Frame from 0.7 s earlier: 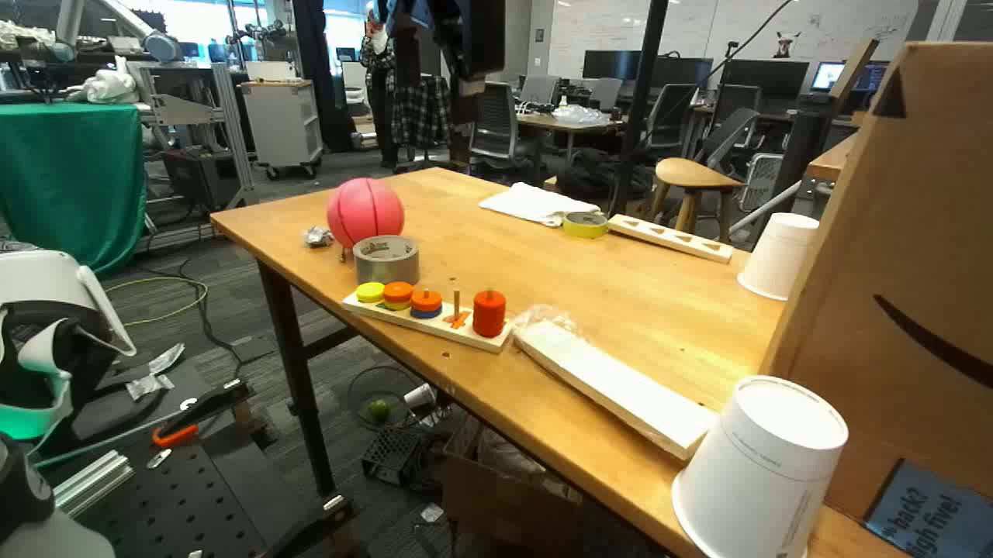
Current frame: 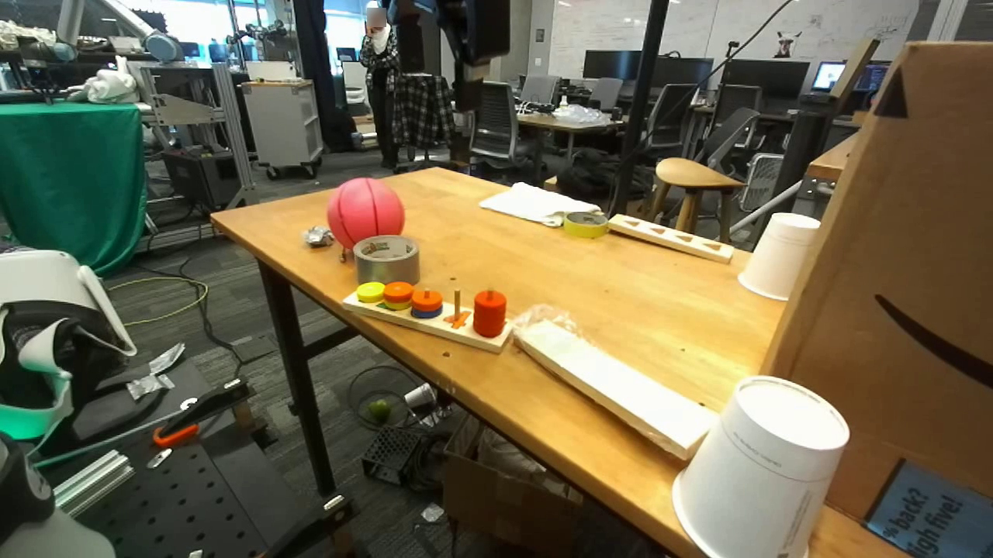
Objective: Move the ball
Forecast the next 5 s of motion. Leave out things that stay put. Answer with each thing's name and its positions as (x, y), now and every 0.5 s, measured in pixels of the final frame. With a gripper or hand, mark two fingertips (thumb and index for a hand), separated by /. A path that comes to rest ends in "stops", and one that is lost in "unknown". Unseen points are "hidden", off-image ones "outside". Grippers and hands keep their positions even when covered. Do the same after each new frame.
pink toy basketball: (366, 215) (366, 215) (366, 215) (366, 215) (366, 215) (366, 215) (382, 218) (422, 224) (470, 226) (521, 223) (542, 210)
human hand on the left: outside outside outside (12, 198)/(37, 210) (24, 224)/(56, 236) (22, 237)/(50, 248) outside (15, 98)/(34, 107) outside outside (42, 209)/(83, 215)
human hand on the right: outside outside outside (32, 227)/(45, 228) (48, 215)/(64, 214) (49, 219)/(67, 215) (52, 221)/(70, 218) (55, 227)/(72, 226) (47, 236)/(66, 234) (34, 245)/(56, 242) outside
gripper: (469, 111)/(415, 77) (474, 86)/(417, 62) (386, 71)/(332, 54) (310, 77)/(258, 65) (278, 126)/(230, 106) (248, 159)/(201, 130) (264, 179)/(215, 152) (352, 211)/(301, 193) (480, 112)/(422, 120) (464, 22)/(399, 31) (415, 45)/(356, 34)

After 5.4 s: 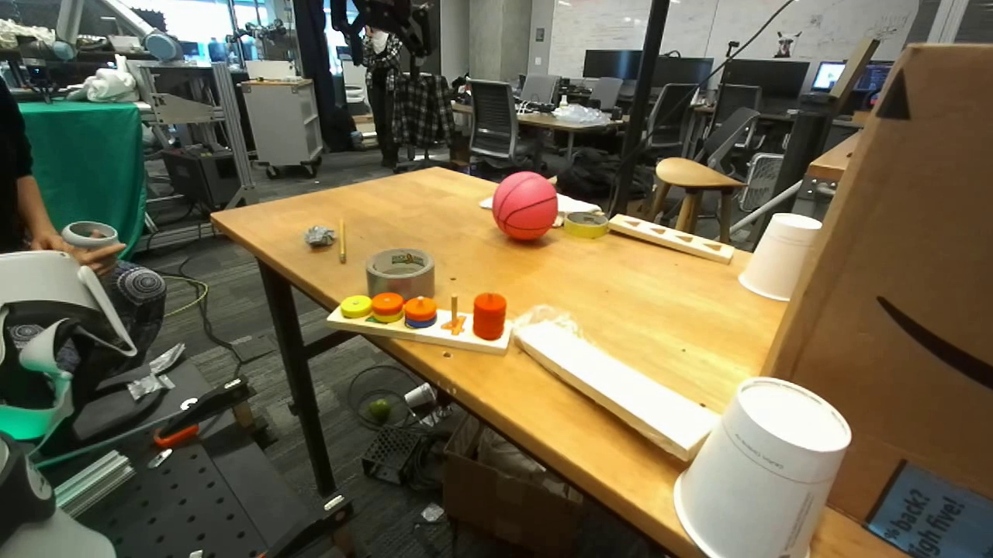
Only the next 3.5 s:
pink toy basketball: (524, 206) (517, 203) (509, 200) (521, 201) (533, 202) (561, 212) (652, 255) (725, 290)
human hand on the left: (87, 239)/(124, 248) (119, 260)/(151, 270) (151, 281)/(178, 291) outside outside outside outside (3, 198)/(9, 219)
human hand on the right: (51, 253)/(73, 254) (61, 251)/(82, 249) (71, 250)/(92, 243) (71, 251)/(90, 245) (71, 252)/(89, 247) (70, 252)/(87, 248) (63, 249)/(82, 246) (57, 246)/(78, 245)
gripper: (414, 79)/(362, 66) (432, 115)/(387, 100) (428, 139)/(388, 121) (449, 161)/(411, 145) (478, 174)/(442, 157) (544, 187)/(507, 173) (709, 132)/(649, 135) (692, 22)/(625, 45)

